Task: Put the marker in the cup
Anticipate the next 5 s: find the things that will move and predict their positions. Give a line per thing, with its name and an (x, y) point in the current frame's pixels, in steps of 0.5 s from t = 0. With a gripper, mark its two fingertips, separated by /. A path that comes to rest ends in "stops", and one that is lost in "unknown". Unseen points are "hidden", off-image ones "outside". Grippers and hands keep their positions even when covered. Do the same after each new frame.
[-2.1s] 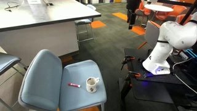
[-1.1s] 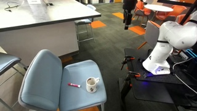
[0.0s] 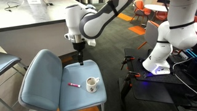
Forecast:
gripper: (81, 57)/(82, 64) (72, 66)/(70, 73) (73, 76)/(70, 83) (74, 80)/(72, 88) (74, 81)/(71, 88) (74, 80)/(72, 85) (74, 80)/(72, 85) (74, 80)/(71, 86) (73, 79)/(68, 86) (73, 81)/(69, 88) (70, 84)/(69, 86)

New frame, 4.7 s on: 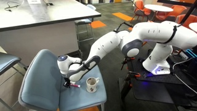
red marker: (74, 85) (73, 87) (72, 83) (74, 78) (80, 74) (86, 70) (88, 72) (87, 76) (85, 78) (86, 78) (88, 80)
gripper: (72, 82)/(69, 87) (70, 85)/(69, 86) (69, 78)/(68, 79) (70, 77)/(69, 78) (81, 71)/(79, 72) (87, 65)/(85, 66) (86, 67)/(85, 68) (85, 71)/(84, 73) (82, 73)/(80, 75) (83, 74)/(82, 75) (85, 76)/(84, 78)

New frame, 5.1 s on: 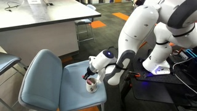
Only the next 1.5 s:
red marker: (88, 80) (91, 84) stops
gripper: (85, 76)/(84, 78) (86, 77)/(84, 80) (90, 76)/(86, 83) (95, 71)/(91, 79)

